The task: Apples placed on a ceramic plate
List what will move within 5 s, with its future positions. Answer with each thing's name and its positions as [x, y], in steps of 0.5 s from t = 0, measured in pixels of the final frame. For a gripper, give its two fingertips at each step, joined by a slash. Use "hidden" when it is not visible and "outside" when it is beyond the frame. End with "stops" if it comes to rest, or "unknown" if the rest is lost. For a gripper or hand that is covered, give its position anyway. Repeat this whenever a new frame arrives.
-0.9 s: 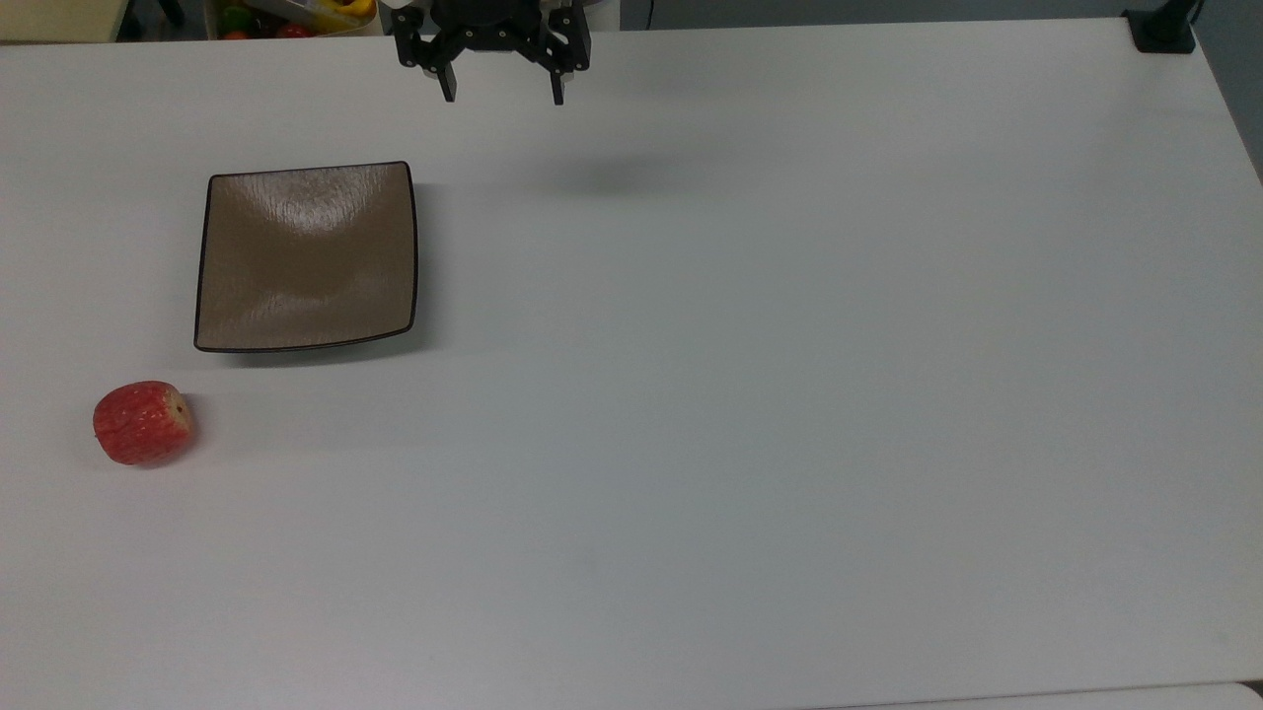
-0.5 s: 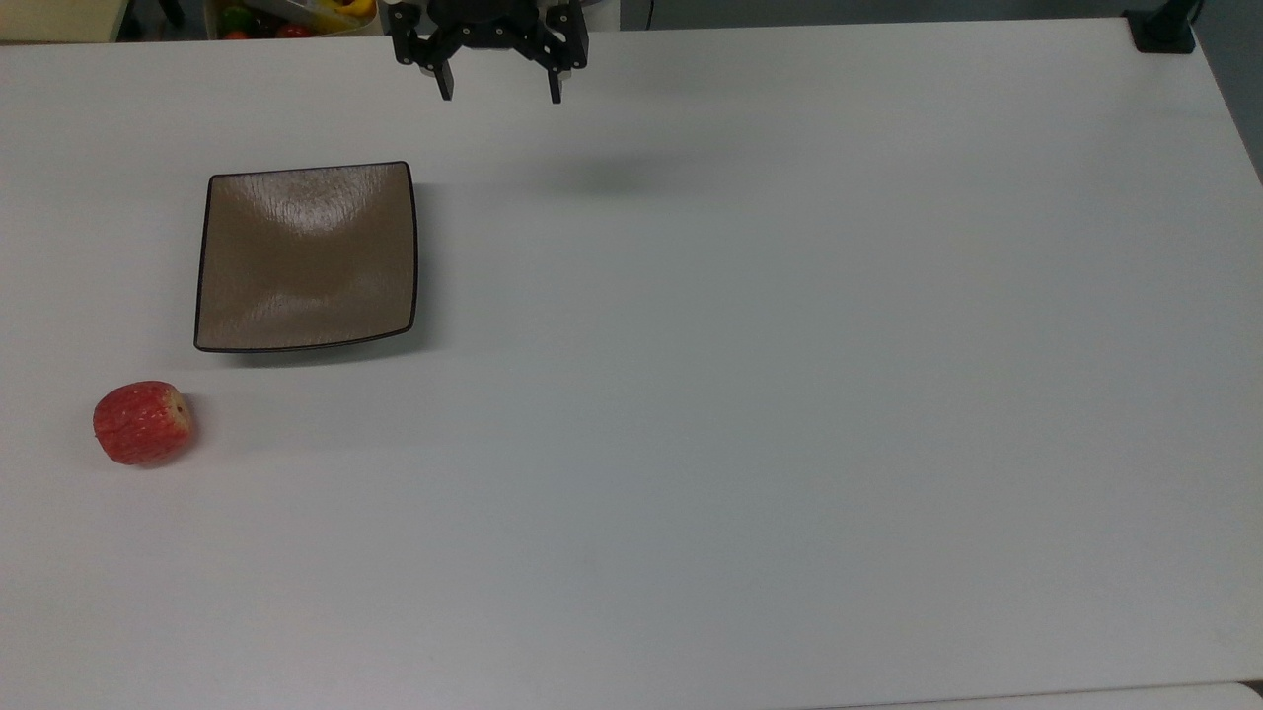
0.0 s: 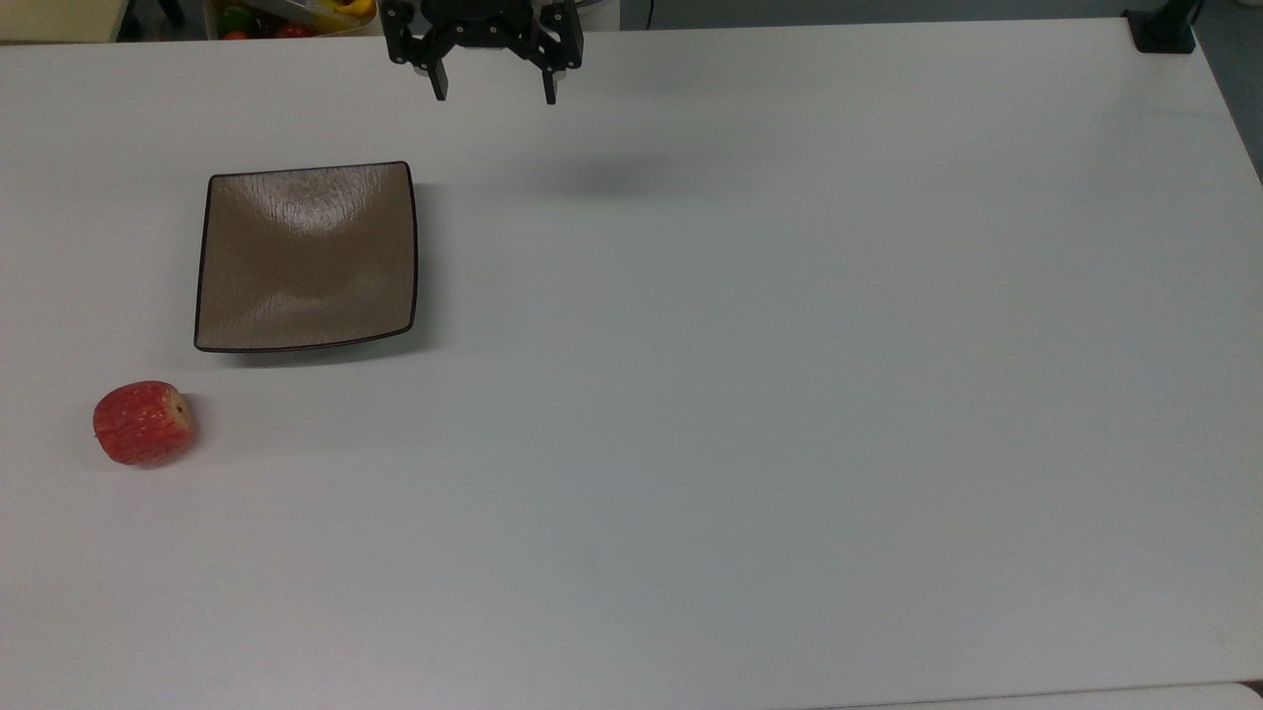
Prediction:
red apple: [144, 422] [144, 422] [144, 422] [144, 422] [144, 422] [144, 422] [144, 422] [142, 421] [132, 423] [97, 375] [165, 289]
gripper: [447, 94]/[547, 97] [360, 150]/[453, 178] [190, 212]/[242, 268] [96, 249]/[113, 317] [79, 316]/[92, 385] [94, 357]/[110, 423] [104, 370]/[122, 436] [115, 384]/[137, 449] [123, 402]/[144, 451] [53, 358]/[69, 407] [156, 251]/[194, 294]

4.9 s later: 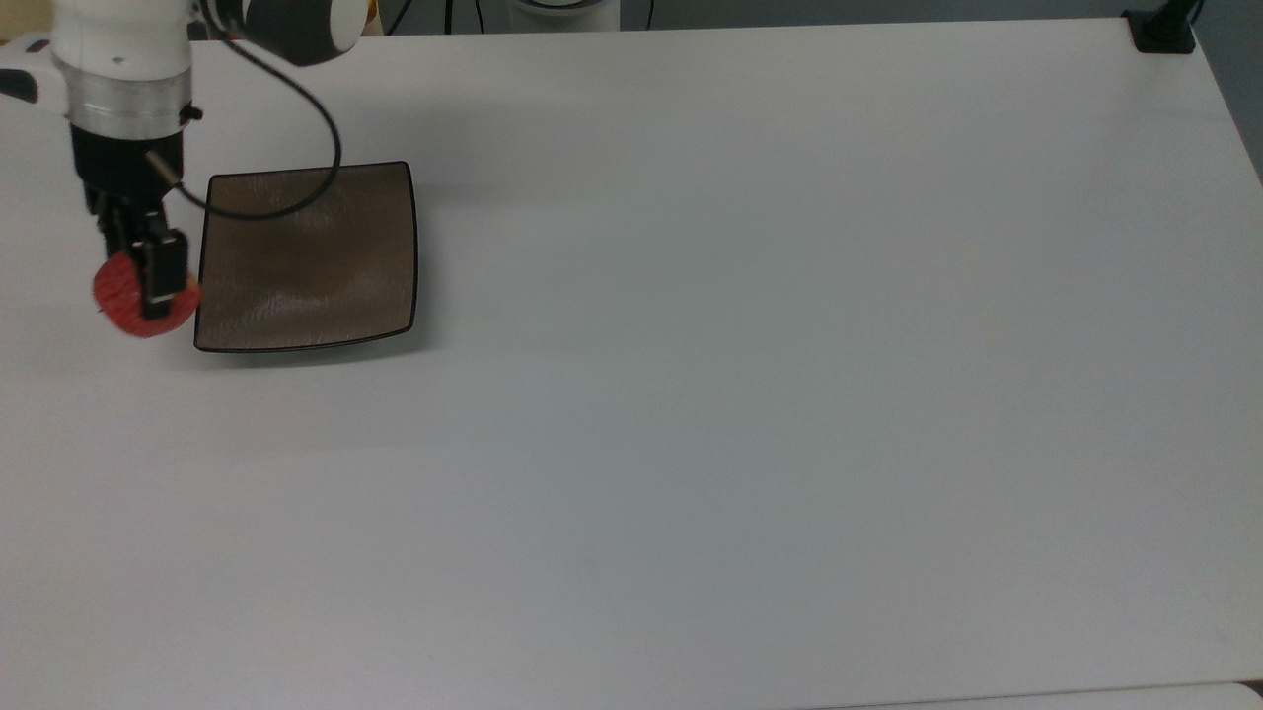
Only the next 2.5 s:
red apple: [146, 292] [230, 280] [307, 266] [293, 234] [308, 258] [300, 264]
gripper: [118, 273]/[149, 318] [230, 231]/[292, 280] [238, 214]/[303, 264] [299, 121]/[390, 151] [419, 124]/[517, 138] [473, 126]/[572, 133]

